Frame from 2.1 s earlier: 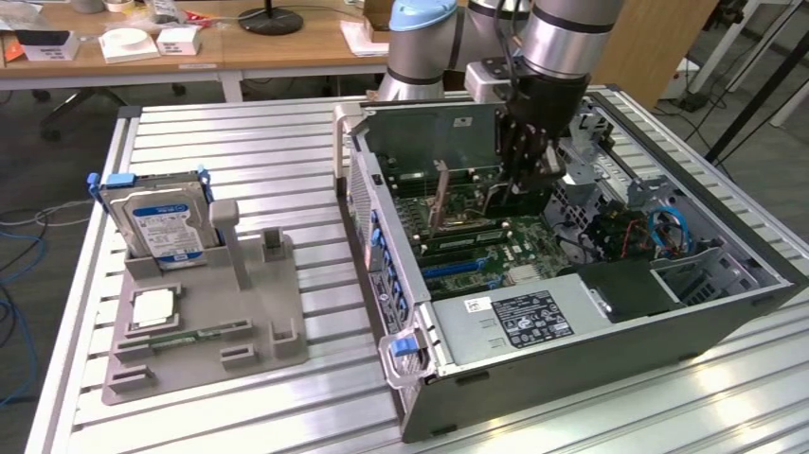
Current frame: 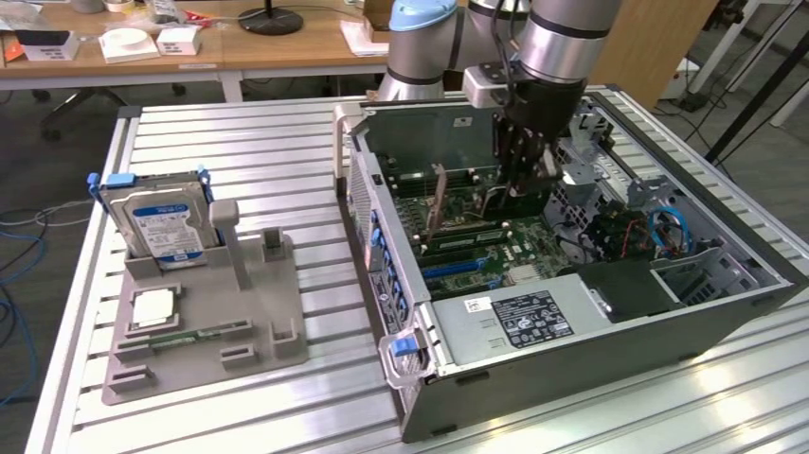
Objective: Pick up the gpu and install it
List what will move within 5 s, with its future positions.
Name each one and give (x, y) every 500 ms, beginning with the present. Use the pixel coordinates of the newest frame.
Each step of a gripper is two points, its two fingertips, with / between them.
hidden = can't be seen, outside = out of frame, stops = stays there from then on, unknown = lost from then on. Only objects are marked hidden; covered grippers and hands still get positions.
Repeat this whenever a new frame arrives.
graphics card with metal bracket: (487, 207) (487, 208) (488, 211) (488, 213) (489, 216) (487, 217) (484, 218) (482, 219) (480, 221) stops
gripper: (502, 197)/(507, 205) (502, 198)/(507, 207) (504, 201)/(509, 209) (505, 204)/(511, 213) (505, 207)/(511, 216) (504, 209)/(510, 218) (502, 210)/(507, 219) (499, 211)/(504, 220) stops

